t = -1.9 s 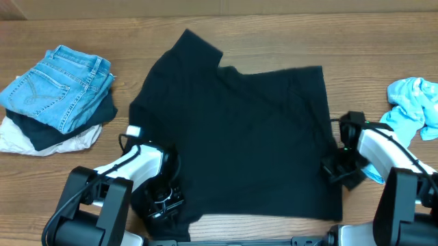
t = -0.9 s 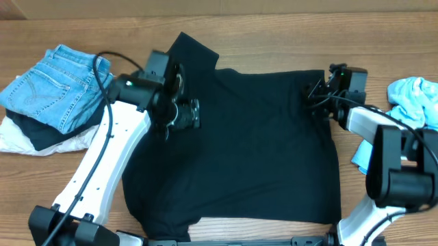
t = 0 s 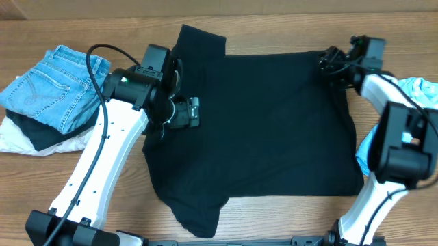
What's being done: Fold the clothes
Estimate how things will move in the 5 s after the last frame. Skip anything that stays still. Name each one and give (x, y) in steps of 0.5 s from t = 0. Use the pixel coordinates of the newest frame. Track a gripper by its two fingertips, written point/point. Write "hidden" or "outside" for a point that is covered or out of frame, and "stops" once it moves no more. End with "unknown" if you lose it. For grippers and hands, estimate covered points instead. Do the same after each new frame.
black t-shirt: (246, 126) (247, 126) (247, 126) (230, 126) (220, 125) (221, 125) (222, 125) (222, 125) (224, 123) (227, 119) (229, 115)
robot's left gripper: (162, 125)/(196, 119) (148, 153)/(169, 145) (182, 140)/(182, 140) (165, 136)/(168, 136) (139, 109)/(158, 104) (140, 104)/(162, 101) (127, 98)/(156, 96) (129, 175)/(152, 165) (159, 235)/(173, 224) (163, 189)/(163, 189) (154, 147)/(155, 147)
robot's right gripper: (320, 56)/(333, 67) (336, 61)/(350, 73) (303, 108)/(305, 109) (293, 119)/(294, 120) (284, 130)/(289, 132) (297, 95)/(297, 95) (328, 92)/(328, 92) (327, 73)/(339, 84) (325, 83)/(339, 95) (324, 86)/(338, 98) (324, 87)/(338, 99)

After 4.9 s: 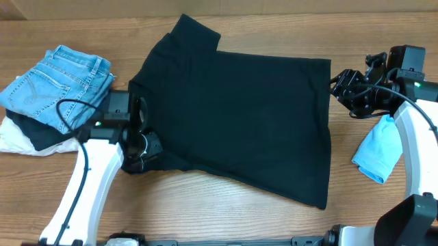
robot's left gripper: (153, 152)/(153, 152) (148, 156)/(164, 151) (168, 147)/(178, 148) (172, 148)/(172, 148) (168, 150)/(179, 152) (175, 146)/(176, 147) (175, 134)/(177, 134) (123, 140)/(141, 136) (124, 135)/(142, 130) (126, 133)/(144, 129) (126, 132)/(145, 128)
robot's right gripper: (324, 87)/(338, 99) (323, 89)/(338, 100) (323, 89)/(338, 100) (327, 102)/(341, 114) (327, 105)/(343, 118) (328, 108)/(345, 122) (320, 149)/(337, 165) (317, 151)/(337, 169) (306, 187)/(324, 204) (302, 194)/(312, 208) (309, 191)/(309, 191)

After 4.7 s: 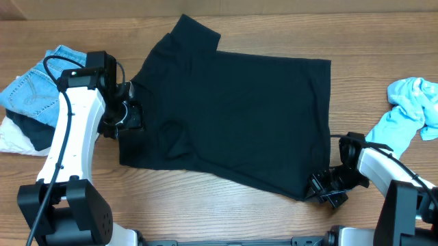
black t-shirt: (227, 113) (225, 110) (222, 105) stops
robot's left gripper: (126, 133)/(144, 129) (126, 132)/(145, 128) (126, 132)/(146, 128) (129, 131)/(148, 128) (140, 126)/(160, 124) (139, 125)/(162, 123) (172, 130)/(190, 138) (186, 142)/(186, 142) (170, 105)/(171, 105) (161, 97)/(164, 98) (158, 98)/(165, 100)
robot's right gripper: (306, 199)/(306, 200) (310, 170)/(310, 170) (312, 135)/(312, 136) (315, 130)/(324, 143) (315, 125)/(315, 125) (313, 117)/(325, 135) (309, 139)/(324, 157) (309, 140)/(325, 157) (315, 150)/(323, 158) (320, 148)/(330, 158) (322, 155)/(322, 155)

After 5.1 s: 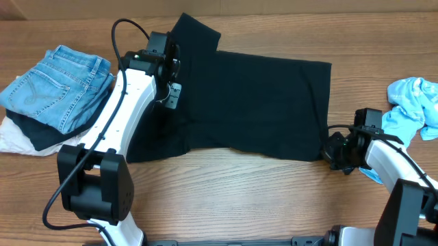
robot's left gripper: (157, 100)/(168, 103) (169, 127)/(179, 130) (167, 93)/(182, 99) (132, 122)/(157, 126) (161, 120)/(170, 123) (151, 95)/(171, 103) (155, 117)/(159, 118) (142, 102)/(163, 103) (128, 150)/(145, 143) (129, 158)/(147, 151) (130, 154)/(133, 153)

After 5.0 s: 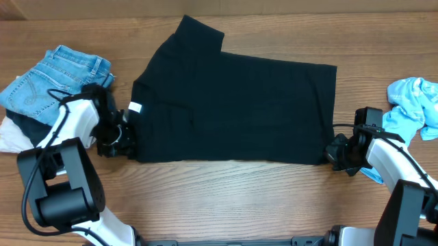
black t-shirt: (227, 107) (225, 108) (224, 109) (224, 109) (224, 109) (223, 109) (221, 111) (215, 115) stops
robot's left gripper: (130, 154)/(133, 153) (121, 156)/(126, 153) (102, 124)/(118, 117) (147, 42)/(178, 44) (148, 44)/(178, 42) (149, 50)/(178, 48) (151, 53)/(179, 51) (152, 56)/(180, 53) (165, 40)/(192, 42) (173, 35)/(192, 38) (183, 47)/(187, 48)
robot's right gripper: (330, 160)/(331, 160) (338, 162)/(345, 170) (323, 123)/(335, 133) (318, 64)/(332, 74) (324, 67)/(340, 77) (329, 75)/(329, 75) (335, 88)/(335, 88) (318, 126)/(320, 127) (302, 106)/(316, 113) (297, 118)/(311, 125) (296, 126)/(309, 133)

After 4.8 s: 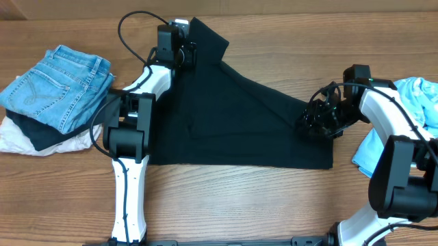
robot's left gripper: (176, 44)/(193, 46) (184, 42)/(184, 42) (162, 54)/(166, 55) (150, 37)/(179, 44) (160, 46)/(183, 51) (175, 51)/(175, 51) (165, 26)/(166, 26) (148, 38)/(173, 40) (150, 50)/(168, 50) (163, 49)/(163, 49) (161, 41)/(161, 41)

